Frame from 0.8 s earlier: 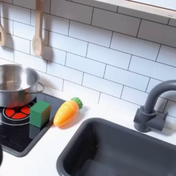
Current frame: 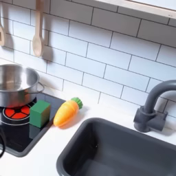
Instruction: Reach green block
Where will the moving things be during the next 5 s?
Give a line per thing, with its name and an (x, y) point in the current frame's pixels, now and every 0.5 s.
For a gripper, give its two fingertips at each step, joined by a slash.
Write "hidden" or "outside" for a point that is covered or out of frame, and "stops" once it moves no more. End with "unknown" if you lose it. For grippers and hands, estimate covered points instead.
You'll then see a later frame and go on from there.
black robot gripper: outside outside (0, 151)/(2, 164) (0, 139)/(7, 151) (0, 120)/(14, 132) (0, 108)/(16, 119) (0, 101)/(18, 112) (0, 100)/(22, 111) (2, 102)/(27, 112) (7, 104)/(35, 115) (12, 106)/(40, 116)

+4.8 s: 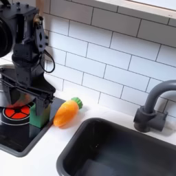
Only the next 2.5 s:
black robot gripper: (11, 105)/(39, 115) (14, 108)/(41, 117) (16, 109)/(42, 119) (17, 110)/(44, 121) (19, 111)/(45, 122) (25, 115)/(49, 127)

